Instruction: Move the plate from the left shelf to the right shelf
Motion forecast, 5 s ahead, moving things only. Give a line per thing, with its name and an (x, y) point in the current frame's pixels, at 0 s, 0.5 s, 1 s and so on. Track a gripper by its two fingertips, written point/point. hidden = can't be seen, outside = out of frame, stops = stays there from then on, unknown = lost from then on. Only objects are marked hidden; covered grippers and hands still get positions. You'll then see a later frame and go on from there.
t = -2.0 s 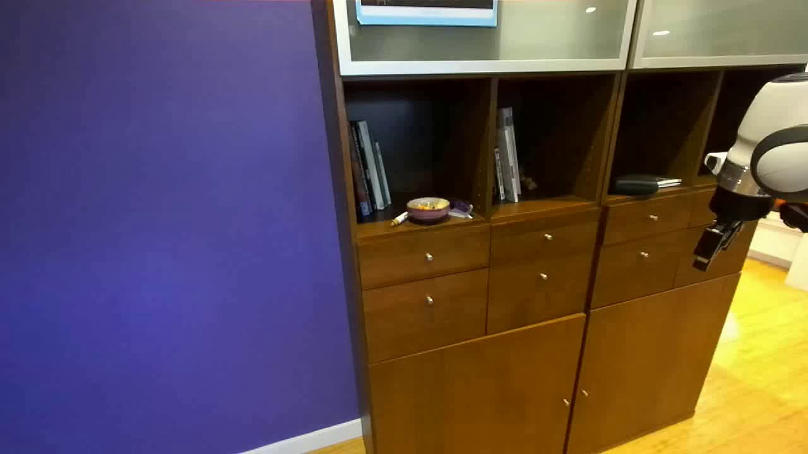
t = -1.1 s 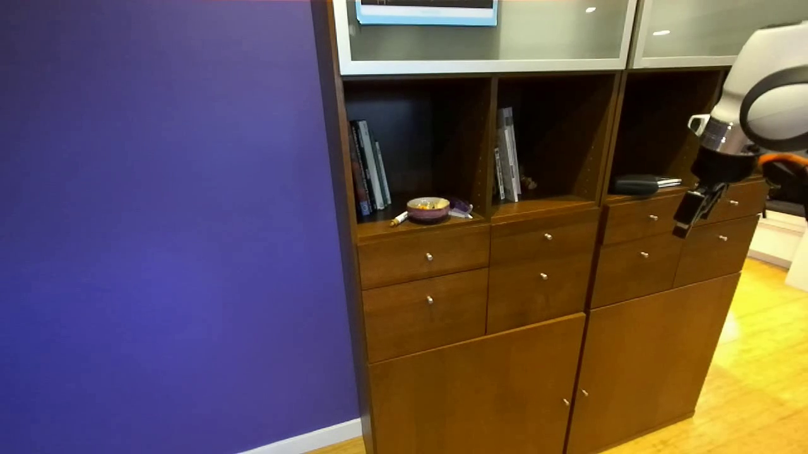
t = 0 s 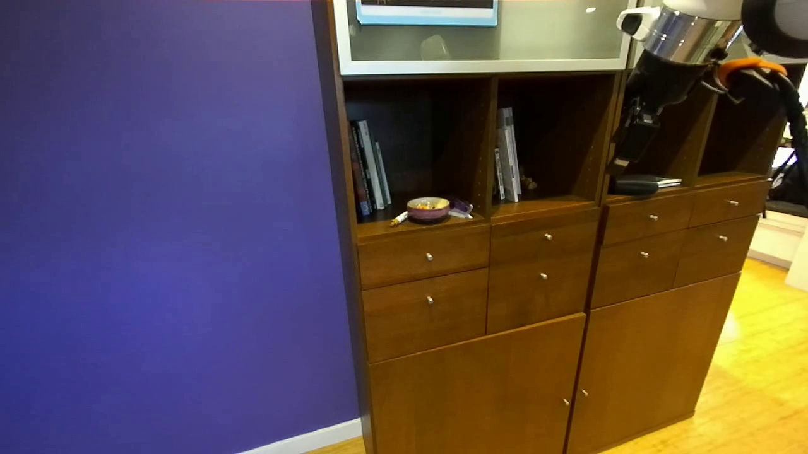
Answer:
gripper: (618, 142)/(612, 171) (579, 145)/(579, 175) (501, 151)/(510, 181) (472, 151)/(483, 182) (459, 162)/(471, 192) (436, 188)/(449, 215) (430, 193)/(445, 219) (437, 204)/(453, 227) (440, 209)/(454, 228) (441, 214)/(447, 222) (443, 215)/(446, 219)

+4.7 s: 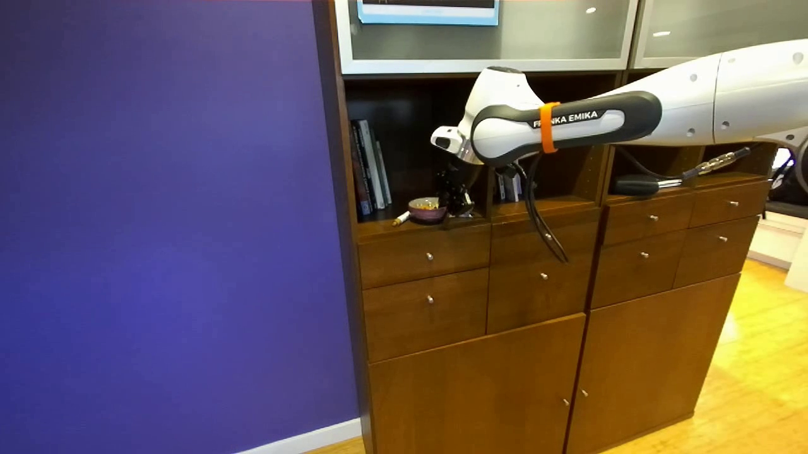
purple bowl with food: (429, 209) (429, 206) (428, 202) (427, 196) (433, 191) (473, 199) (529, 208) (556, 208) (562, 206) (565, 201) (560, 192)
gripper: (441, 215)/(446, 221) (444, 216)/(446, 219) (442, 214)/(444, 217) (436, 202)/(439, 206) (438, 195)/(441, 199) (484, 206)/(487, 210) (543, 217)/(545, 221) (566, 215)/(568, 219) (567, 217)/(568, 222) (577, 204)/(578, 208) (563, 194)/(564, 198)

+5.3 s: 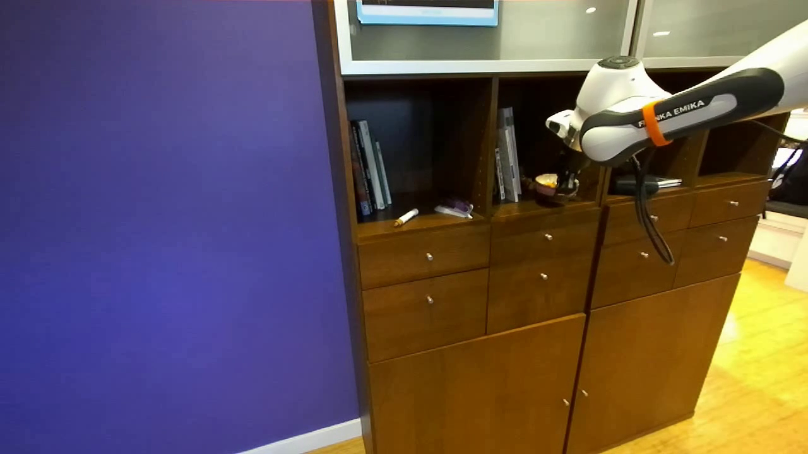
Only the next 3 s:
gripper: (558, 193)/(558, 197) (553, 193)/(553, 196) (550, 195)/(550, 199) (549, 184)/(548, 197) (550, 175)/(548, 197) (565, 169)/(558, 190) (597, 181)/(583, 199)

